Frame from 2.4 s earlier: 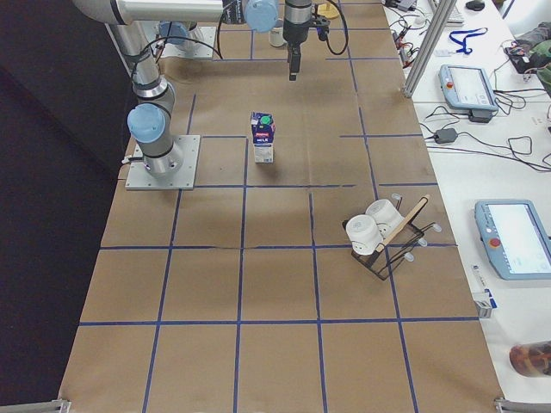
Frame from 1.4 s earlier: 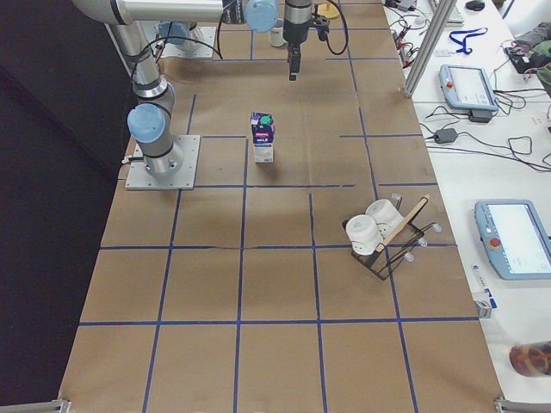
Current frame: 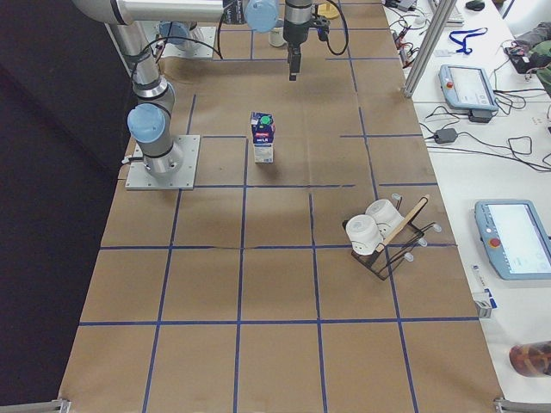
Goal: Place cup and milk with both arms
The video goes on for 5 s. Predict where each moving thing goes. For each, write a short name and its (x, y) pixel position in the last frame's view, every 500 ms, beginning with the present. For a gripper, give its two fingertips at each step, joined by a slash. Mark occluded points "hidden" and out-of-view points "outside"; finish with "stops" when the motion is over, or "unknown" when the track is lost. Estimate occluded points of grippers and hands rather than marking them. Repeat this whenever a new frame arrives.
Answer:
robot's left gripper: outside/(294, 6) (285, 0)/(285, 10) (281, 4)/(281, 15) (281, 6)/(280, 17) (281, 12)/(281, 22) (281, 16)/(280, 25) (280, 21)/(279, 27) (279, 25)/(279, 25) (294, 21)/(294, 21) (309, 28)/(309, 29) (326, 46)/(326, 47)

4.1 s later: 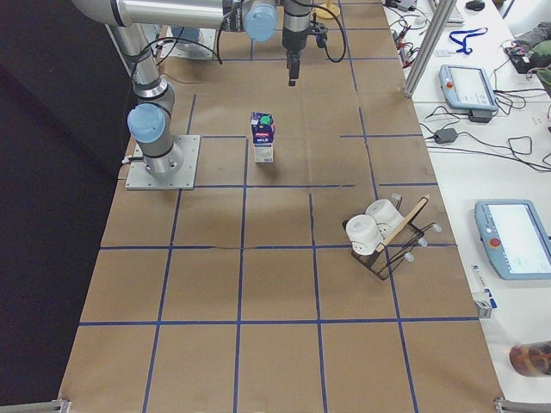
robot's left gripper: (296, 21)/(296, 21) (311, 30)/(311, 30) (328, 48)/(328, 49) (337, 60)/(337, 61) (337, 67)/(337, 68) (334, 69)/(334, 70) (334, 71)/(334, 71) (333, 69)/(333, 70) (333, 66)/(332, 71) (333, 53)/(333, 65) (325, 27)/(323, 40)
robot's right gripper: (289, 70)/(291, 86) (288, 72)/(290, 88) (289, 72)/(290, 88) (289, 71)/(291, 87) (289, 71)/(291, 87) (289, 71)/(291, 87) (289, 71)/(291, 87) (289, 73)/(291, 89) (288, 76)/(292, 92) (280, 84)/(284, 101) (273, 89)/(276, 107)

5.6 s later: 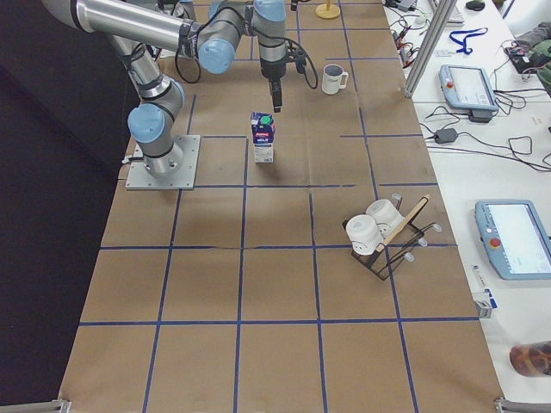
blue and white milk carton: (263, 138) (263, 138) (263, 138) (263, 138) (263, 138) (264, 137) (268, 132) (273, 128) (285, 121) (309, 108) (339, 89)
robot's left gripper: outside/(293, 10) outside/(283, 1) outside outside outside/(285, 0) outside/(281, 3) stops
robot's right gripper: (274, 94)/(277, 111) (276, 95)/(278, 113) (274, 102)/(276, 120) (272, 109)/(273, 127) (266, 114)/(265, 132) (265, 116)/(263, 133) (266, 120)/(264, 132) (269, 120)/(268, 128) (284, 106)/(283, 114) (316, 89)/(317, 97) (344, 72)/(345, 80)

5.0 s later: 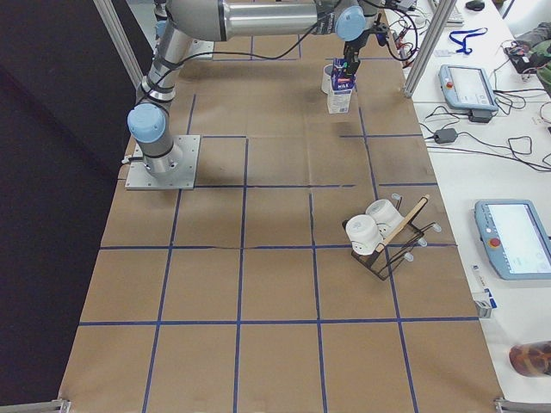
robot's right gripper: (345, 71)/(346, 79) (346, 69)/(347, 75) (341, 68)/(342, 75) (342, 67)/(342, 76) (344, 55)/(344, 69) (335, 50)/(338, 65) (308, 56)/(309, 73) (290, 63)/(289, 80) stops

